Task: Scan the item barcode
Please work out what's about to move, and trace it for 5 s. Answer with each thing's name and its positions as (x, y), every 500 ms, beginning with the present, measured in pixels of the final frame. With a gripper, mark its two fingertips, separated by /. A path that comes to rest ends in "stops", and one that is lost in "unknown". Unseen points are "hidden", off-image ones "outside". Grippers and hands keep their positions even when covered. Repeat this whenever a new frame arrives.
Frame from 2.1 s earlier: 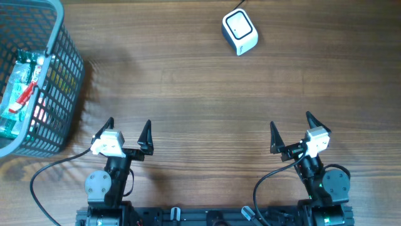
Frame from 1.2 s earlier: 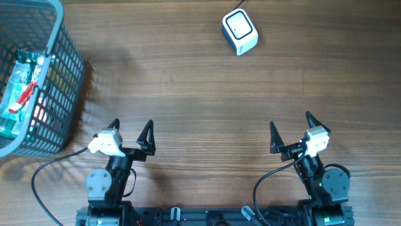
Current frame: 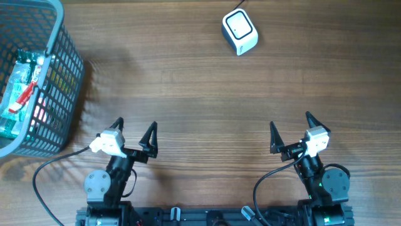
yellow bottle with silver cap: (60, 75) (60, 75) (60, 75) (60, 75) (60, 75) (60, 75) (59, 75) (24, 38) (65, 28) (161, 56) (223, 85)
robot's left gripper: (125, 118)/(153, 122) (92, 92)/(131, 92) (62, 6)/(107, 1) outside/(11, 3) (4, 59)/(38, 46) (28, 70)/(55, 61) (48, 72)/(61, 69) (18, 41)/(30, 38) (34, 14)/(47, 11) (167, 52)/(176, 53) (221, 80)/(230, 81)

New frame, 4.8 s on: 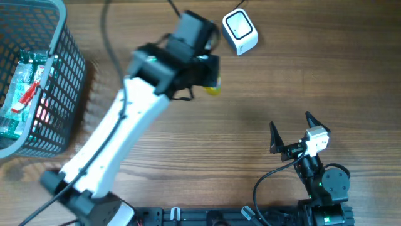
yellow bottle with silver cap: (211, 75) (242, 100) hidden hidden hidden (256, 105) stops
robot's left gripper: (206, 70)/(214, 71) (237, 91)/(245, 92) (257, 100)/(265, 102) (246, 101)/(270, 107) (246, 95)/(277, 105) (212, 43)/(251, 48) (92, 20)/(133, 6) (5, 45)/(41, 18) outside/(22, 34) outside/(23, 66) (9, 106)/(37, 81)

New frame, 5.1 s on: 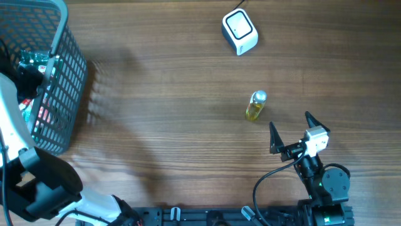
small red and white carton: (44, 112) hidden hidden hidden (30, 97) (13, 51) (81, 32) (165, 74) (185, 89) (202, 101) (202, 101)
robot's left gripper: (13, 111)/(41, 87) (29, 125)/(54, 101) (38, 131)/(61, 108) (44, 134)/(61, 117) (32, 108)/(39, 100) outside (81, 37)/(96, 32) (167, 73)/(179, 73) (199, 87)/(210, 88) (198, 97)/(210, 98) (192, 97)/(214, 99)

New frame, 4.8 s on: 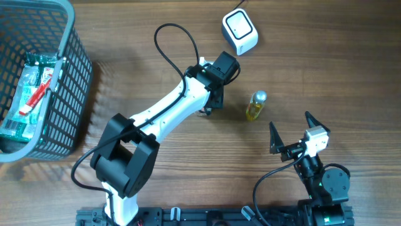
robot's left gripper: (194, 98)/(213, 99) (190, 92)/(215, 95) (170, 91)/(179, 90) (181, 103)/(181, 103) (194, 102)/(195, 102) (220, 88)/(224, 77) (225, 72)/(220, 81) (225, 82)/(225, 82) (201, 71)/(201, 71) (166, 99)/(166, 99) (176, 106)/(176, 106)

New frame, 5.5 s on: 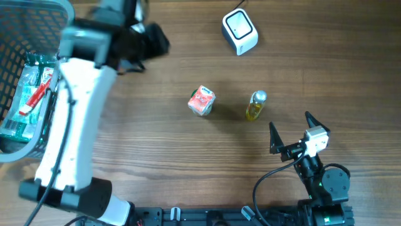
flat green and white pouch: (31, 97) (31, 97) (31, 97) (31, 97) (31, 96) (32, 90) (24, 61) (97, 52) (157, 77) (161, 92) (162, 95)
slim red sachet: (37, 92) (37, 92) (37, 92) (37, 92) (36, 89) (34, 77) (33, 64) (139, 36) hidden (172, 80) (172, 80)
robot's left gripper: (146, 47)/(164, 41) outside (4, 72)/(26, 65) (14, 89)/(48, 86) (23, 104)/(55, 102) (43, 103)/(44, 103) outside (112, 45)/(113, 45) (160, 86)/(161, 86) (154, 92)/(171, 91) (177, 68)/(177, 68)

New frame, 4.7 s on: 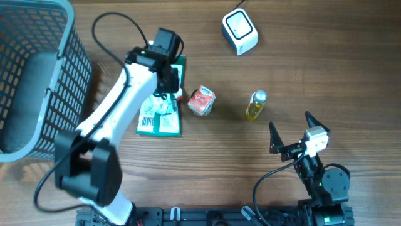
robot's left gripper: (155, 87)/(170, 86) (180, 60)/(180, 60) (190, 71)/(190, 71) (203, 81)/(203, 81) (227, 102)/(227, 102) (246, 117)/(246, 117) (247, 115)/(247, 115) (246, 114)/(247, 115) (247, 110)/(247, 110) (247, 109)/(248, 109) (233, 88)/(242, 87)
robot's right gripper: (272, 123)/(305, 113) (272, 123)/(305, 113) (266, 126)/(290, 117) (251, 119)/(253, 96) (247, 132)/(238, 113) (230, 118)/(225, 109) (228, 113)/(225, 107) (228, 112)/(225, 107) (229, 111)/(225, 105) (228, 110)/(225, 105) (237, 98)/(234, 82)

